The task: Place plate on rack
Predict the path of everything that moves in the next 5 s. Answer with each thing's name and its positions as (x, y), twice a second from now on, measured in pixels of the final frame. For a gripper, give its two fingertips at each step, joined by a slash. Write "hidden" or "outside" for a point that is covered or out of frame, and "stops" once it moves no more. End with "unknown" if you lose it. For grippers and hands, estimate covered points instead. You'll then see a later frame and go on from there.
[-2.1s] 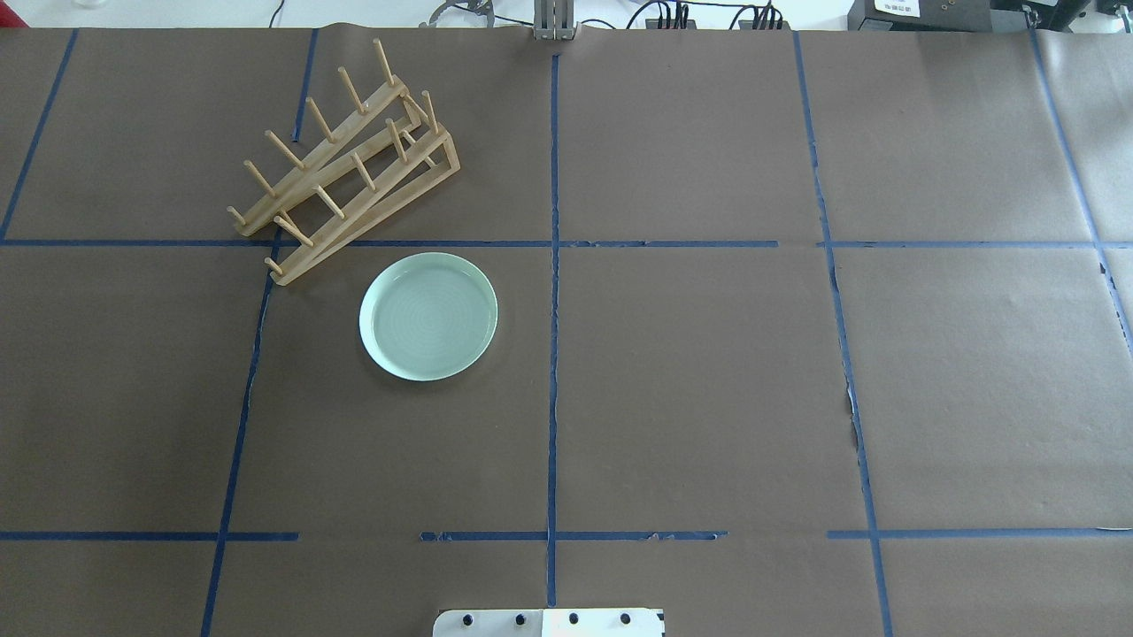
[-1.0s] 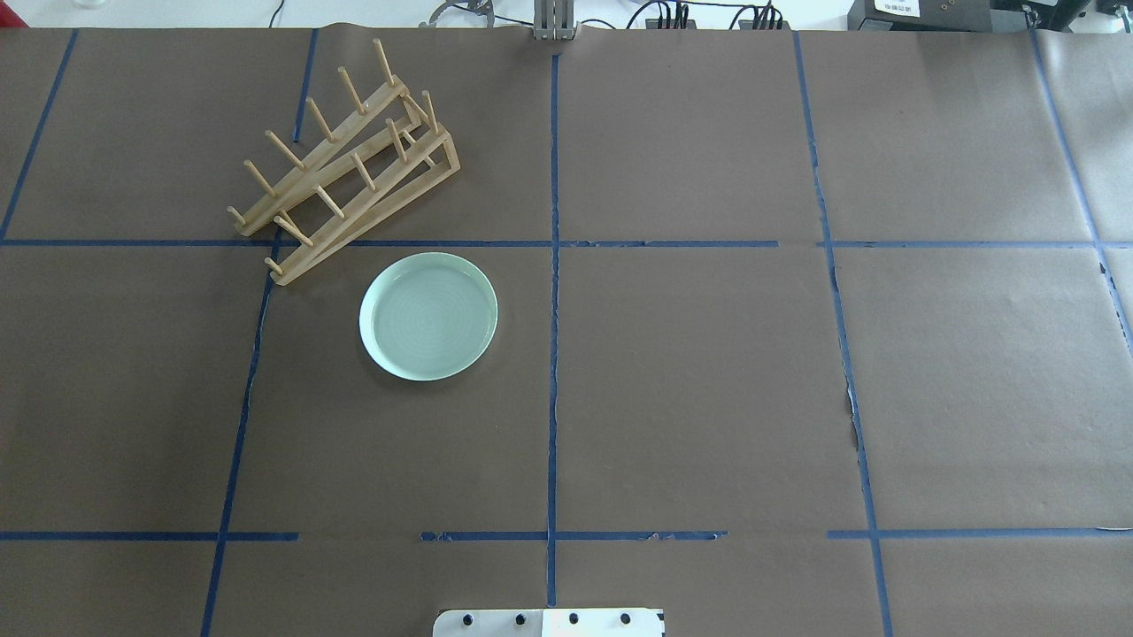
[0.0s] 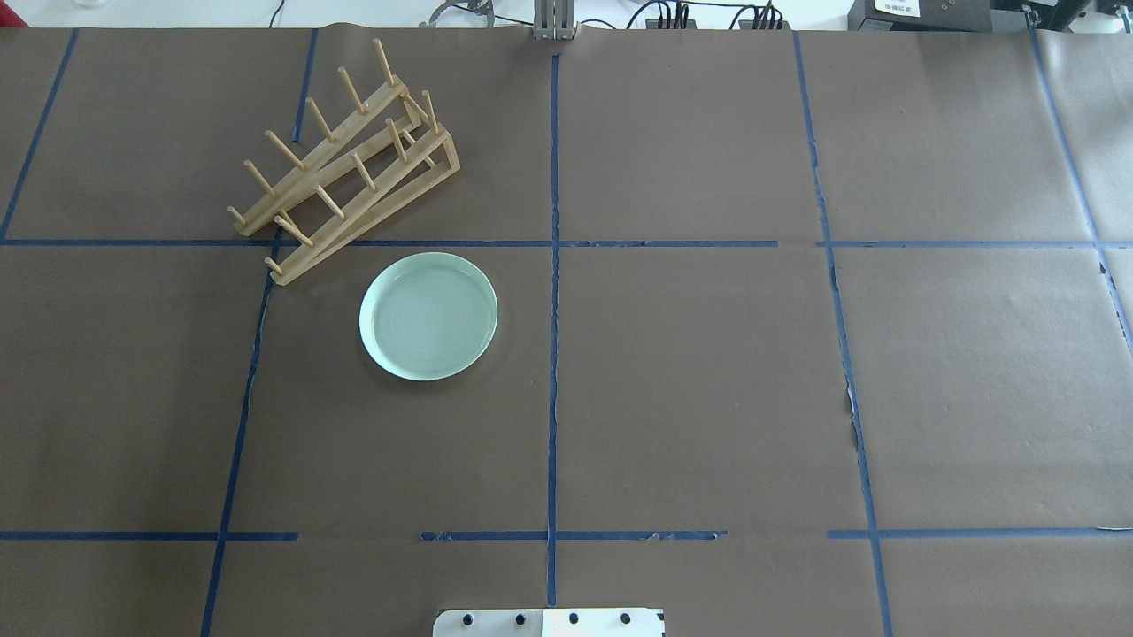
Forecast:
pale green plate: (428, 317) (428, 317) (428, 317) (428, 317) (428, 317) (428, 317) (426, 318) (421, 320) (422, 316) (438, 261) (448, 162)
robot's left gripper: outside (17, 182)/(83, 173) (287, 221)/(359, 197) (420, 278)/(489, 263) (459, 303)/(518, 300) (464, 303)/(517, 302) (463, 305)/(508, 304) (467, 309)/(499, 309) (484, 309)/(486, 309) (499, 233)/(501, 233) (491, 83)/(493, 81)

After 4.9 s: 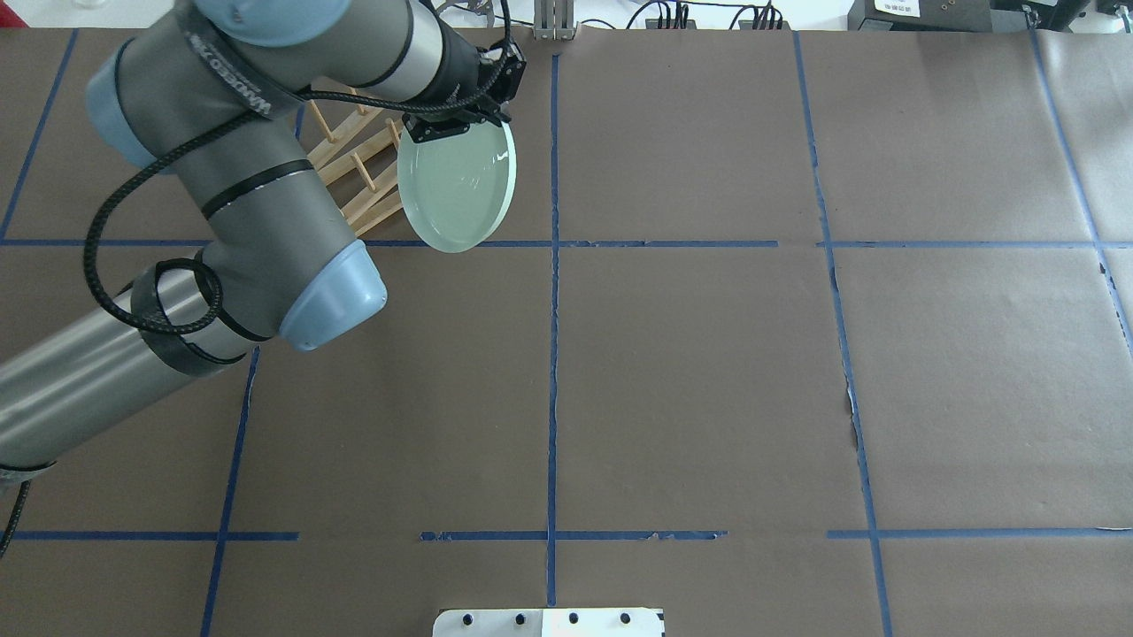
pale green plate: (457, 179) (400, 69) (363, 18) (348, 11) (361, 28) (373, 45) (379, 72) (377, 76) (379, 80) stops
robot's left gripper: (498, 108)/(500, 107) outside outside outside outside outside (365, 12)/(366, 10) (360, 26)/(360, 24) (358, 32)/(358, 30) (356, 41)/(361, 21) (325, 43)/outside

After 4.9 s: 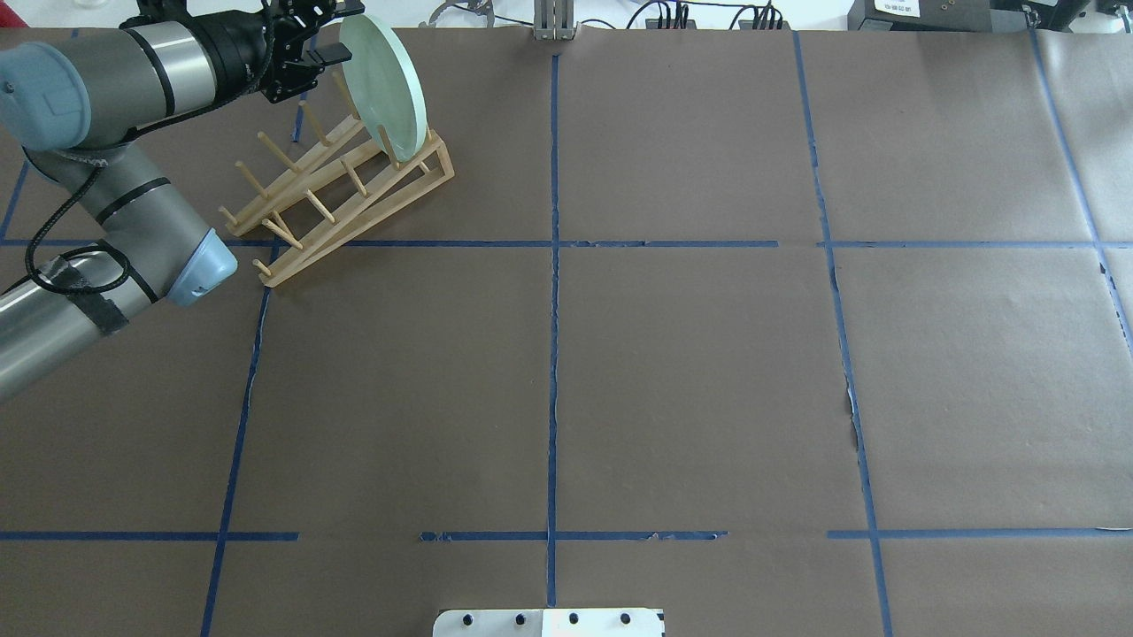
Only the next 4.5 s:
robot's left gripper: (334, 47)/outside (202, 32)/outside outside/(23, 59) outside outside outside outside outside outside outside

